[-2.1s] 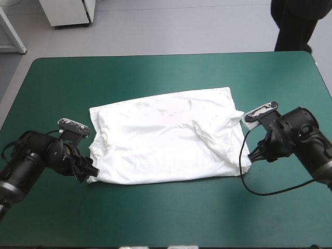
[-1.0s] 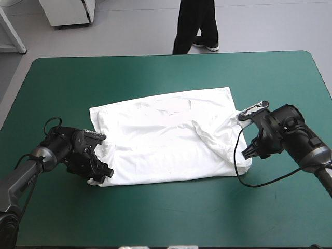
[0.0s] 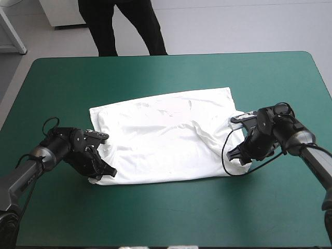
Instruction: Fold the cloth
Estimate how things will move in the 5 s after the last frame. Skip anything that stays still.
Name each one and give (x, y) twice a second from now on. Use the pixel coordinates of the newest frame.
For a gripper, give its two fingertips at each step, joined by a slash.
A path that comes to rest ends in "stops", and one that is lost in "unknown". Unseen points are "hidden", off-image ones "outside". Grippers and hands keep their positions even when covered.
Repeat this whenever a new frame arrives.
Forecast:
white cloth: (168, 138) (168, 138) (168, 136) (168, 134) (168, 131) (168, 121) (167, 116) stops
left gripper: (101, 178)/(98, 180) (101, 178)/(98, 180) (99, 174)/(97, 175) (98, 169)/(95, 170) (94, 162)/(92, 163) (92, 145)/(89, 147) (97, 127)/(94, 128) (102, 121)/(99, 123) (105, 121)/(101, 124) (123, 103)/(108, 112) (146, 111)/(131, 115)
right gripper: (229, 158)/(244, 164) (235, 163)/(241, 167) (237, 160)/(242, 163) (239, 156)/(243, 158) (243, 144)/(246, 146) (245, 119)/(248, 121) (232, 98)/(236, 100) (224, 93)/(229, 95) (222, 95)/(230, 99) (253, 80)/(261, 88) (257, 86)/(269, 94)

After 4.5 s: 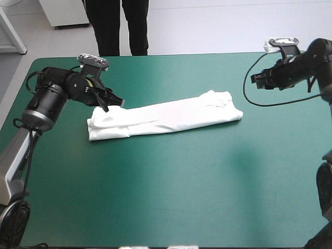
white cloth: (165, 117) (165, 117) (165, 117) (165, 117) (165, 117) (164, 116) (163, 116) (164, 114) (167, 110) (160, 111) (151, 114)
left gripper: (123, 103)/(107, 112) (146, 110)/(131, 115) (166, 117)/(152, 119) (172, 120)/(161, 122) (168, 120)/(162, 122) (168, 121)/(162, 123) (168, 121)/(161, 123) (166, 115)/(159, 117) (164, 106)/(154, 108) (142, 100)/(130, 103) (115, 93)/(102, 99)
right gripper: (253, 80)/(261, 88) (257, 86)/(269, 94) (257, 92)/(269, 101) (243, 95)/(242, 106) (233, 96)/(230, 107) (226, 99)/(224, 106) (219, 101)/(219, 106) (220, 94)/(220, 98) (227, 83)/(226, 87) (201, 88)/(200, 91) (168, 96)/(167, 100)

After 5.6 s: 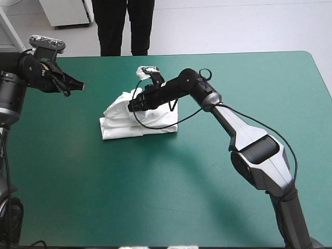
white cloth: (140, 116) (140, 117) (140, 117) (140, 117) (140, 117) (145, 117) (166, 113) (188, 110) (216, 111) (264, 124) (268, 127)
left gripper: (85, 86)/(69, 95) (83, 92)/(67, 101) (81, 98)/(65, 107) (72, 103)/(56, 116) (71, 104)/(54, 117) (71, 104)/(54, 118) (71, 105)/(53, 119) (71, 105)/(52, 120) (71, 105)/(51, 121) (71, 104)/(51, 121) (77, 106)/(56, 123)
right gripper: (130, 105)/(129, 109) (144, 96)/(146, 100) (158, 87)/(162, 91) (184, 88)/(183, 97) (178, 99)/(176, 107) (173, 108)/(171, 114) (194, 107)/(193, 113) (215, 107)/(215, 111) (244, 111)/(245, 114) (296, 131)/(297, 134) (299, 136)/(301, 138)

